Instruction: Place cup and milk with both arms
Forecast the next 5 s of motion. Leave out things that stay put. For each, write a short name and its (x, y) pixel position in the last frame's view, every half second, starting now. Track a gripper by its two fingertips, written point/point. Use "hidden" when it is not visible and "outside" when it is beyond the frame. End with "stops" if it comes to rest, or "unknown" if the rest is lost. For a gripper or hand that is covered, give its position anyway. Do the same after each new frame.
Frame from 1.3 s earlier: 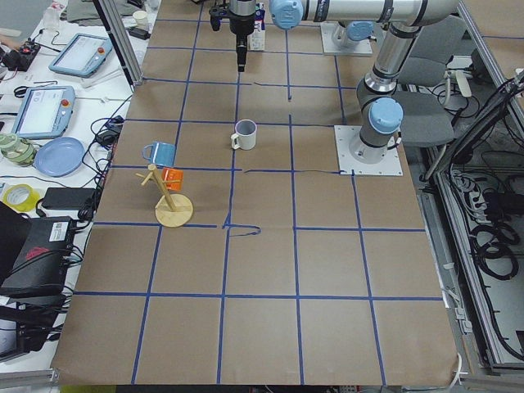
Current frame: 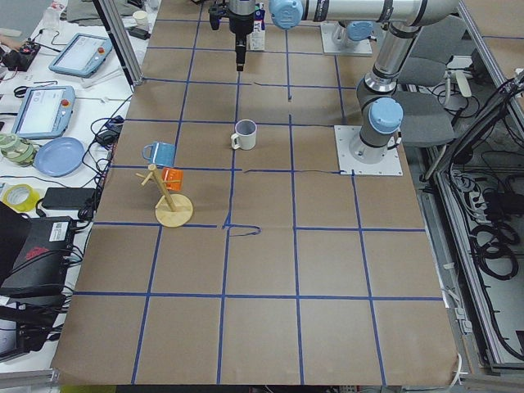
white mug: (245, 135) (245, 135) (245, 135) (245, 135) (245, 135) (245, 135) (245, 135) (245, 135) (240, 123) (237, 100) (241, 76)
left gripper: (240, 71)/(241, 66) (240, 71)/(241, 66) (240, 71)/(241, 66) (241, 76)/(242, 71) (242, 100)/(242, 94) (243, 125)/(243, 117) (244, 139)/(243, 131) (246, 140)/(242, 133) (242, 127)/(239, 121) (241, 103)/(240, 99) (246, 78)/(244, 74)
right gripper: outside outside outside outside outside outside (257, 10)/(257, 6) (257, 15)/(257, 10) (254, 13)/(254, 9) (249, 17)/(249, 13) (246, 30)/(246, 26)

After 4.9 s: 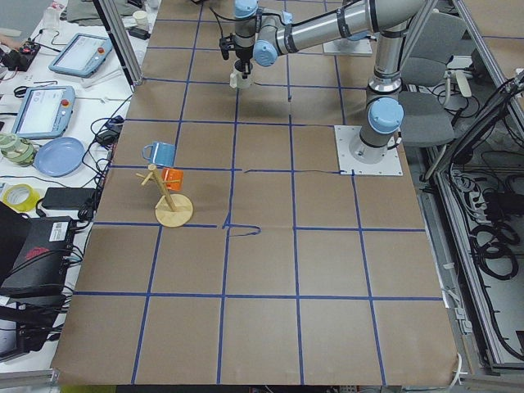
left gripper: (246, 78)/(244, 74) (247, 78)/(245, 73) (247, 79)/(247, 73) (247, 78)/(247, 72) (241, 73)/(241, 67) (234, 67)/(235, 62) (232, 63)/(233, 58) (236, 60)/(236, 55) stops

